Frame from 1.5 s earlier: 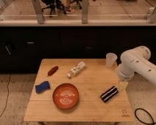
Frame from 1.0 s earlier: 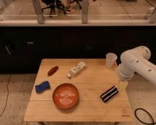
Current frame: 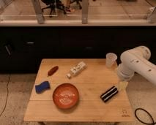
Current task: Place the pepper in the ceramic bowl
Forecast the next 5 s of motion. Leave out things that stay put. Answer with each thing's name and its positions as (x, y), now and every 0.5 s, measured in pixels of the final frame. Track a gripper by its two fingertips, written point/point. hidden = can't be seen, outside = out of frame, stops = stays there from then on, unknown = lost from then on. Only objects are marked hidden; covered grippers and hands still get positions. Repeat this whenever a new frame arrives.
white robot gripper with pale yellow fingers: (121, 91)/(116, 78) (121, 91)/(116, 78) (121, 91)/(116, 78) (118, 90)/(113, 77) (115, 89)/(110, 76) (112, 87)/(107, 74) (108, 86)/(104, 73) (105, 85)/(101, 72) (101, 83)/(97, 72) (97, 82)/(92, 71) (93, 80)/(88, 70)

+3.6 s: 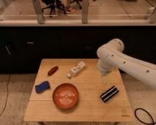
white robot gripper with pale yellow fingers: (104, 84)/(100, 72) (100, 83)/(96, 71) (96, 82)/(92, 70) (92, 80)/(87, 70) (88, 79)/(83, 69) (84, 77)/(79, 68) (80, 76)/(75, 67) (76, 74)/(71, 66) (72, 73)/(66, 65) (68, 71)/(62, 64) (64, 70)/(58, 63)

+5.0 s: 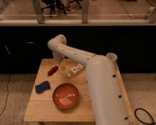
white robot gripper with pale yellow fingers: (64, 70)/(58, 63) (63, 70)/(58, 63) (63, 69)/(59, 63) (62, 69)/(59, 63) (61, 69)/(59, 63) (61, 68)/(60, 63) (60, 68)/(60, 63) (60, 67)/(60, 63) (59, 67)/(61, 63) (59, 67)/(61, 63) (58, 66)/(61, 63)

